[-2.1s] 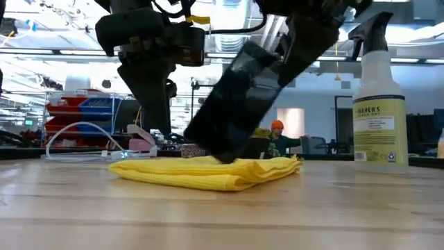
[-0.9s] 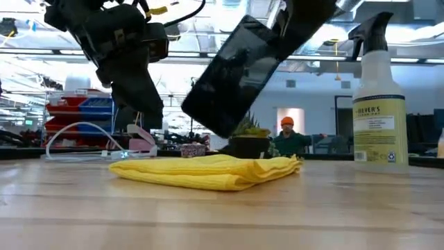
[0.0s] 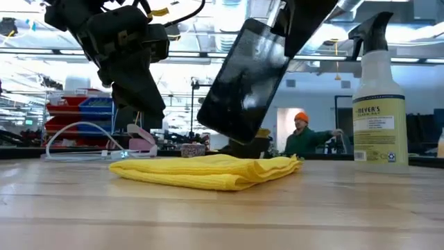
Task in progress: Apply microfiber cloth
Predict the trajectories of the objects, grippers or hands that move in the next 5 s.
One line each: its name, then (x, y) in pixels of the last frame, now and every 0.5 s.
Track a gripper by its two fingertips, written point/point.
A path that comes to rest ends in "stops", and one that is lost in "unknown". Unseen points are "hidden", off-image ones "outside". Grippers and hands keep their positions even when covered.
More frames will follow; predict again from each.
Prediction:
black smartphone: (244, 81) (243, 102) (234, 109) (224, 100) (225, 93) (229, 92) (221, 90) (213, 88) (207, 87) stops
left gripper: (161, 129)/(153, 128) (167, 117)/(159, 117) (169, 113)/(161, 112) (169, 113)/(161, 112) (167, 114)/(159, 118) (163, 115)/(157, 126) (164, 109)/(156, 124) (165, 104)/(156, 121) (166, 99)/(156, 119) (171, 98)/(161, 118) (172, 101)/(165, 117)
right gripper: (288, 58)/(281, 53) (279, 79)/(273, 74) (267, 87)/(260, 81) (258, 76)/(252, 70) (261, 67)/(254, 62) (266, 65)/(258, 59) (261, 71)/(255, 65) (257, 77)/(253, 71) (253, 82)/(250, 75) (251, 81)/(248, 74) (248, 78)/(250, 72)

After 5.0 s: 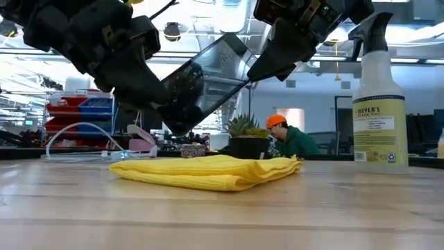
black smartphone: (205, 84) (204, 85) (184, 92) (163, 92) (142, 92) (139, 94) (140, 96) (142, 79) (146, 63) (146, 73) (142, 95)
yellow microfiber cloth: (207, 172) (207, 172) (207, 172) (207, 172) (207, 172) (206, 136) (205, 92) (167, 54) (173, 54) (200, 38) (219, 17)
left gripper: (172, 101)/(165, 117) (173, 110)/(169, 115) (155, 107)/(151, 112) (132, 103)/(129, 108) (109, 99)/(106, 104) (108, 99)/(104, 105) (112, 99)/(108, 106) (115, 81)/(111, 88) (121, 66)/(117, 72) (120, 76)/(115, 83) (112, 98)/(108, 105)
right gripper: (248, 78)/(250, 72) (248, 78)/(252, 75) (250, 82)/(256, 78) (226, 119)/(238, 116) (203, 156)/(220, 155) (196, 117)/(211, 117) (194, 58)/(205, 59) (157, 31)/(164, 29) (150, 36)/(156, 31) (179, 22)/(181, 17) (216, 9)/(211, 4)

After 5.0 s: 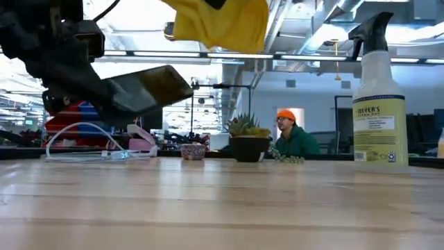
black smartphone: (142, 95) (148, 75) (150, 64) (148, 60) (144, 56) (144, 51) (147, 46) (152, 42) (154, 46) (153, 53) (153, 50)
yellow microfiber cloth: (219, 17) (191, 44) (172, 54) (169, 63) (161, 81) (161, 78) (172, 71) (181, 43) (174, 43) (181, 41) (176, 41)
left gripper: (112, 98)/(108, 105) (121, 77)/(117, 84) (126, 67)/(121, 73) (128, 64)/(123, 71) (129, 60)/(125, 66) (132, 55)/(128, 61) (138, 49)/(133, 55) (139, 47)/(135, 53) (139, 52)/(135, 58) (134, 58)/(130, 64) (133, 55)/(129, 61)
right gripper: (216, 9)/(211, 4) (161, 34)/(161, 27) (118, 31)/(125, 24) (127, 38)/(137, 37) (135, 57)/(148, 64) (141, 54)/(148, 56) (157, 52)/(164, 50) (165, 21)/(175, 28) (156, 27)/(166, 33) (160, 23)/(171, 29) (159, 24)/(169, 31)

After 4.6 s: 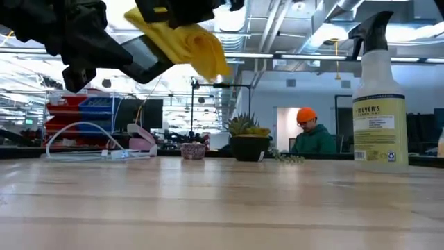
black smartphone: (153, 54) (152, 49) (152, 47) (152, 49) (153, 51) (149, 44) (150, 43) (149, 40) (149, 36) (150, 33) (151, 33)
yellow microfiber cloth: (183, 40) (174, 41) (181, 38) (197, 32) (214, 27) (206, 27) (174, 38) (193, 28) (202, 24) (211, 20) (221, 11)
left gripper: (132, 60)/(128, 65) (134, 53)/(129, 59) (133, 52)/(128, 58) (130, 54)/(125, 60) (128, 57)/(123, 62) (125, 50)/(120, 55) (126, 48)/(121, 54) (123, 47)/(118, 52) (123, 43)/(119, 49) stops
right gripper: (162, 21)/(172, 27) (158, 25)/(168, 33) (169, 23)/(175, 29) (189, 18)/(188, 19) (208, 12)/(202, 9) (195, 13)/(192, 7) (153, 28)/(159, 22) (179, 5)/(189, 8) (183, 5)/(193, 5) (188, 5)/(196, 2) outside

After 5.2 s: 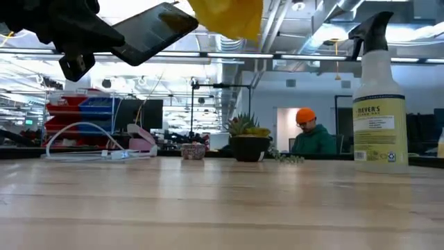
black smartphone: (151, 34) (151, 34) (151, 35) (150, 37) (149, 43) (150, 37) (149, 38) (148, 40) (147, 44) (149, 39) (140, 25)
yellow microfiber cloth: (225, 6) (165, 31) (199, 25) (218, 24) (178, 39) (167, 28) (163, 31) (158, 37) (169, 65) (212, 88) (196, 118)
left gripper: (125, 42)/(120, 47) (125, 40)/(120, 46) (124, 42)/(119, 47) (123, 44)/(119, 49) (122, 48)/(118, 54) (123, 44)/(118, 50) (122, 45)/(118, 50) (121, 47)/(117, 52) (121, 49)/(117, 55) (124, 45)/(119, 51) (115, 31)/(111, 37)
right gripper: outside (154, 22)/(160, 15) (193, 12)/(192, 7) (214, 8)/(210, 4) (163, 30)/(167, 23) (154, 11)/(160, 7) (147, 15)/(153, 9) (138, 26)/(144, 19) (149, 55)/(155, 49) (197, 76)/(204, 71) (182, 105)/(191, 102)

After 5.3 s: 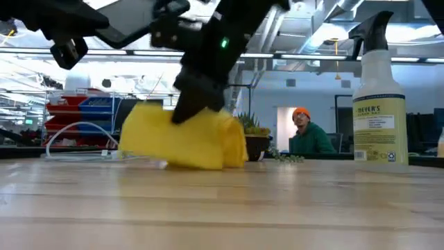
black smartphone: (135, 17) (131, 24) (133, 29) (134, 61) (167, 111) (173, 136) (173, 147) (177, 144) (185, 140) (190, 135) (192, 133)
yellow microfiber cloth: (186, 136) (173, 151) (171, 151) (171, 152) (171, 153) (171, 157) (170, 161) (175, 161) (183, 161) (191, 162) (194, 162)
left gripper: (110, 23)/(105, 29) (104, 31)/(100, 37) (103, 35)/(99, 41) (101, 77)/(96, 82) (130, 121)/(125, 126) (119, 109)/(125, 110) (109, 117)/(124, 114) (118, 159)/(130, 154) (126, 164)/(137, 157) (129, 132)/(135, 126) (135, 99)/(139, 94)
right gripper: (173, 123)/(182, 121) (161, 157)/(178, 151) (167, 88)/(176, 82) (205, 19)/(198, 7) outside outside (212, 78)/(228, 100) (212, 121)/(240, 152) (211, 124)/(235, 149) (218, 128)/(227, 140) (221, 128)/(228, 136)

